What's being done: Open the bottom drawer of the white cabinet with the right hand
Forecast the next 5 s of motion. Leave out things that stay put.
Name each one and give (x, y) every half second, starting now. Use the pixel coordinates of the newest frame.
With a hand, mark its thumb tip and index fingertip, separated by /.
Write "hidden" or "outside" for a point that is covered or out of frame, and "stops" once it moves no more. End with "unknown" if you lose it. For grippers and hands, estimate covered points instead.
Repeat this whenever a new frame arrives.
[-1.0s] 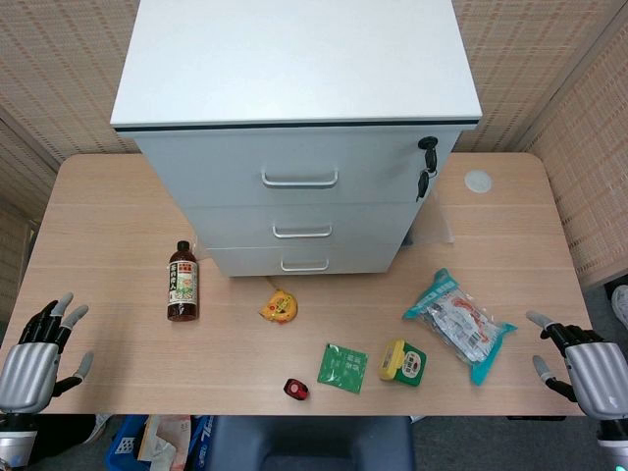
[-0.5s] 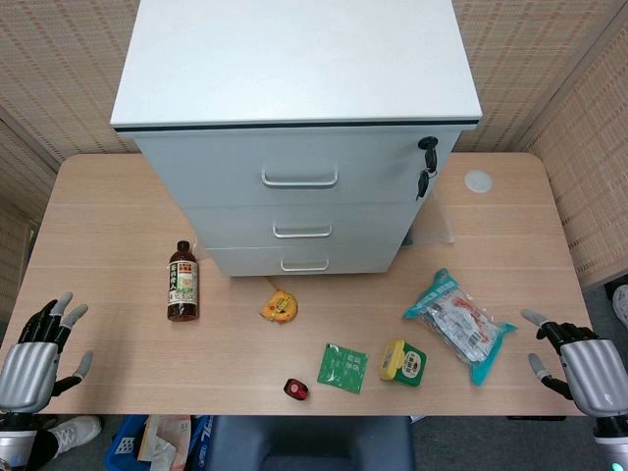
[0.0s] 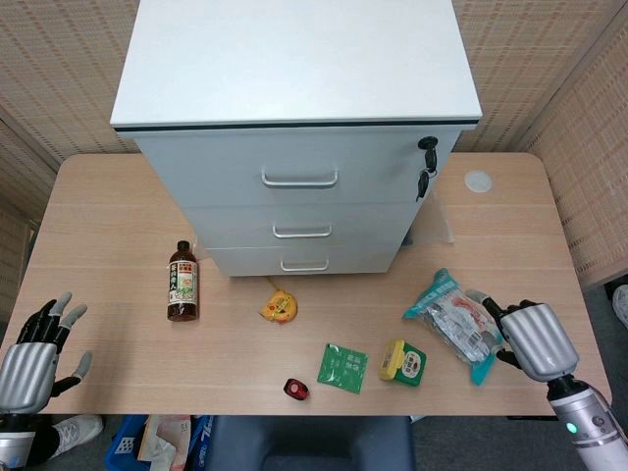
white cabinet drawer with handle: (304, 260) (304, 260) (304, 260) (304, 260) (304, 260) (304, 265) (305, 274) (305, 280) (305, 284) (305, 289) (305, 293)
right robot hand: (485, 335)/(467, 292) (418, 314)/(399, 273) (367, 305)/(339, 270) (349, 298)/(321, 264) (341, 293)/(316, 262) (338, 304)/(314, 272) (335, 321)/(313, 289) (335, 333)/(313, 301) (336, 343)/(313, 311) (338, 356)/(313, 323) (339, 363)/(313, 331)

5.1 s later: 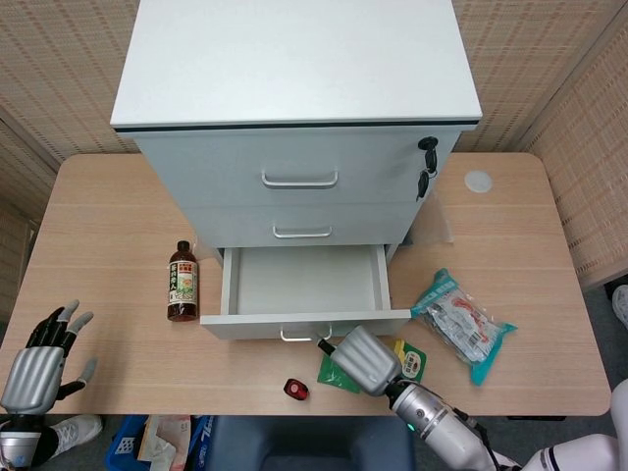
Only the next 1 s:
right robot hand: (339, 364)/(313, 333) (381, 371)/(341, 323) (507, 337)/(494, 288)

